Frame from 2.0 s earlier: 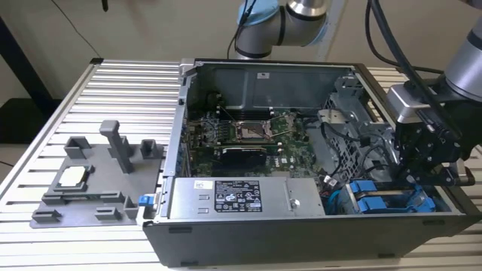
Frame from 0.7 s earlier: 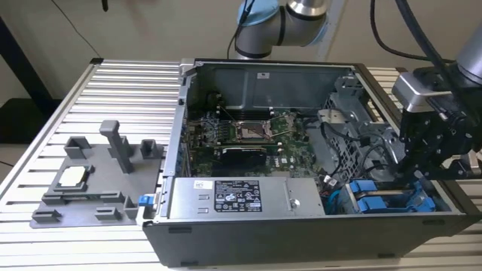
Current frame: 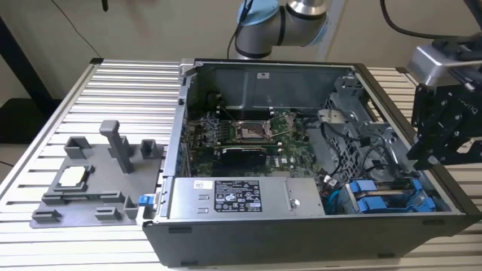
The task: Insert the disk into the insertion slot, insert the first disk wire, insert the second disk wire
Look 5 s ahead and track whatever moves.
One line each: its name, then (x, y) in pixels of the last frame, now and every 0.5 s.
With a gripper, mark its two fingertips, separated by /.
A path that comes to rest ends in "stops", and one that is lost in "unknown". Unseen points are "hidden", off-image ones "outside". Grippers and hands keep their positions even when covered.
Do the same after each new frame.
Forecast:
gripper: (413, 159)/(420, 168) (422, 150)/(429, 159) (422, 148)/(430, 158) (419, 144)/(426, 152) (411, 134)/(418, 142) (405, 127)/(411, 134) (394, 126)/(400, 134) (385, 127)/(390, 134) (379, 128)/(384, 136) (374, 130)/(379, 137) (369, 132)/(374, 139)

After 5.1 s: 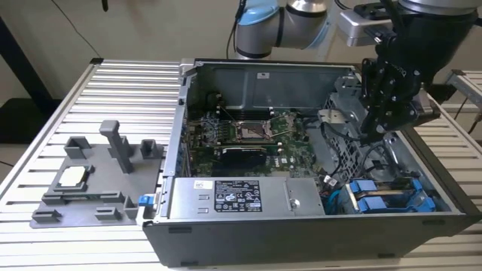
gripper: (367, 132)/(373, 140) (362, 134)/(367, 142) (359, 136)/(365, 144) stops

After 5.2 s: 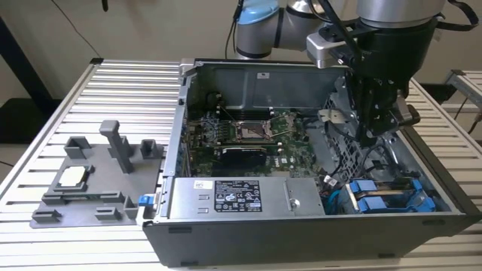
black disk cable with connector: (337, 139) (337, 139) (339, 139) (342, 141) (345, 142) (348, 144) (352, 146) (356, 148) (360, 149) stops
gripper: (363, 141)/(366, 144) (364, 141)/(366, 144) (364, 141)/(366, 144) (367, 145)/(370, 148) (373, 152)/(375, 155) (379, 159)/(381, 162) (385, 164)/(387, 167) (392, 168)/(394, 172) (399, 173)/(402, 176) (403, 175)/(406, 179) (399, 169)/(401, 172)

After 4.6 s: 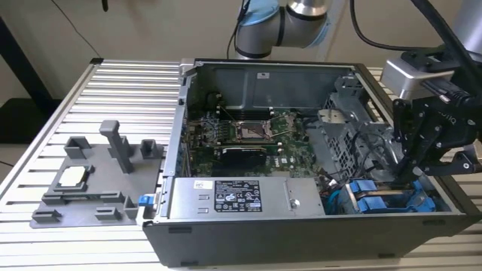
gripper: (403, 175)/(406, 179) (398, 167)/(400, 170) (393, 160)/(396, 163) (393, 160)/(395, 163) (396, 161)/(399, 164) (398, 166)/(401, 170) (398, 170)/(400, 173) (397, 171)/(399, 175) stops

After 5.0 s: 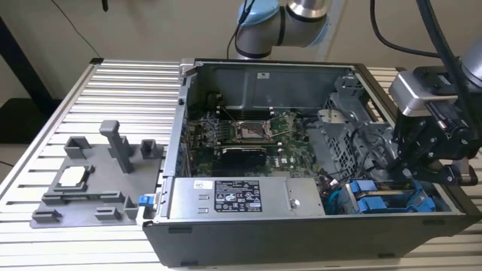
gripper: (394, 172)/(396, 176) (392, 173)/(394, 177) (392, 174)/(394, 178) (391, 175)/(393, 179) (391, 175)/(392, 179) (389, 176)/(391, 179) stops

